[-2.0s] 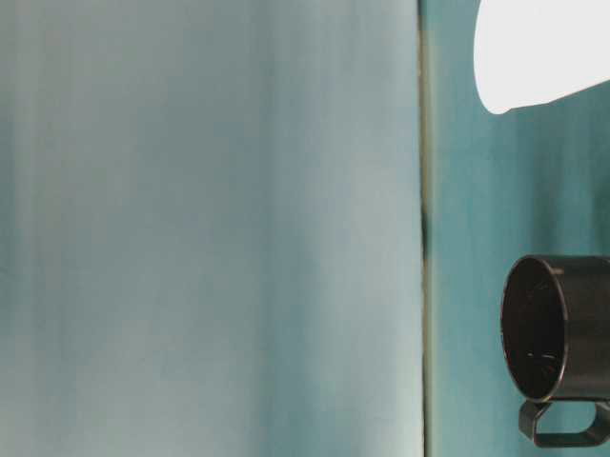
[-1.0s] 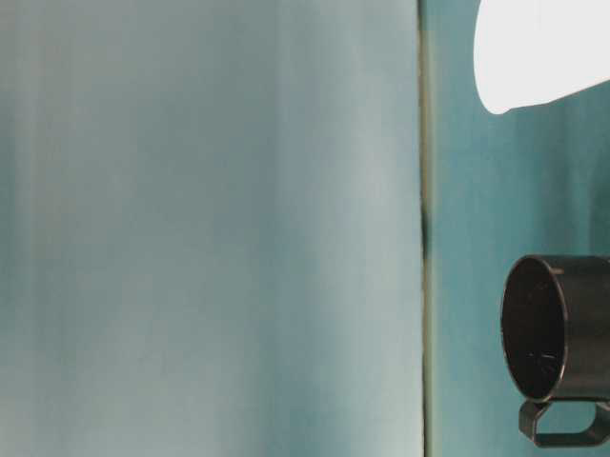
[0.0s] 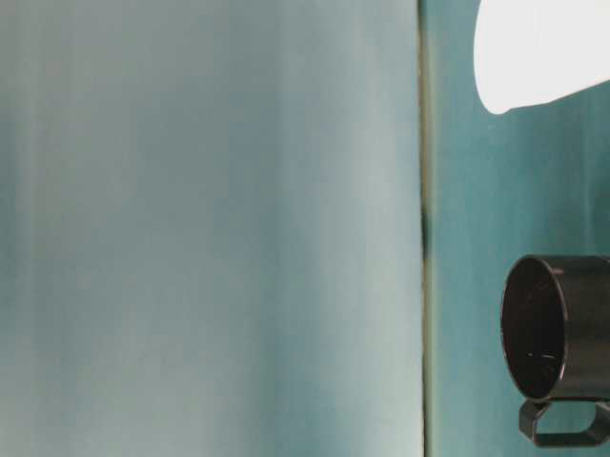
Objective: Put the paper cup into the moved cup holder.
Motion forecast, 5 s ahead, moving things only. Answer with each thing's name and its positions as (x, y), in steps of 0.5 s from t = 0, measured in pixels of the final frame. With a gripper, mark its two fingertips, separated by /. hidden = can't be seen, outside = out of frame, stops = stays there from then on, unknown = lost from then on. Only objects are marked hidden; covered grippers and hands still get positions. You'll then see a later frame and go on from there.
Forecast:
black metal cup holder with handle: (568, 335) (568, 335) (568, 335) (550, 305) (531, 276) (538, 223) (550, 207) (556, 208) (556, 202) stops
robot's left gripper: outside outside (546, 392)/(605, 420) (557, 394)/(594, 412) (541, 371)/(554, 377) (517, 269)/(531, 271) (555, 281)/(571, 282) (567, 279)/(584, 280) (583, 280)/outside (566, 282)/outside (481, 338)/(531, 361)

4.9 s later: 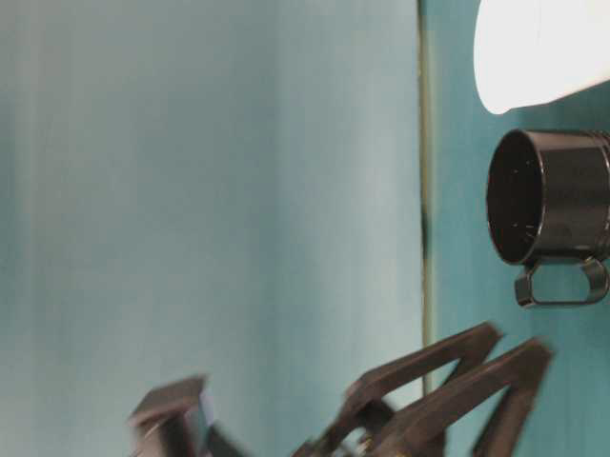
white paper cup: (541, 44) (541, 44) (541, 44) (541, 44) (541, 44) (480, 89) (419, 135) (357, 181) (431, 193) (473, 202) (478, 203)
robot's left gripper: (502, 324)/(557, 343) (437, 408)/(474, 448) outside outside outside stops
robot's right gripper: outside outside outside (482, 29)/(452, 27) (564, 47)/(519, 33) (545, 48)/(536, 45) (414, 49)/(413, 48) (342, 178)/(342, 177) (426, 197)/(425, 196) (459, 205)/(459, 204) (466, 209)/(460, 200)

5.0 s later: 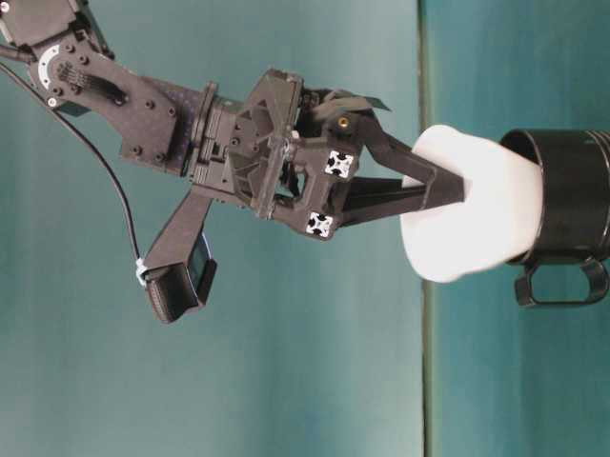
white paper cup: (478, 203) (505, 197) stops
robot's right gripper: (466, 209)/(460, 200) (479, 229)/(453, 192) (448, 230)/(429, 193) (370, 219)/(366, 185) (304, 158)/(315, 138) (279, 126)/(296, 112) stops

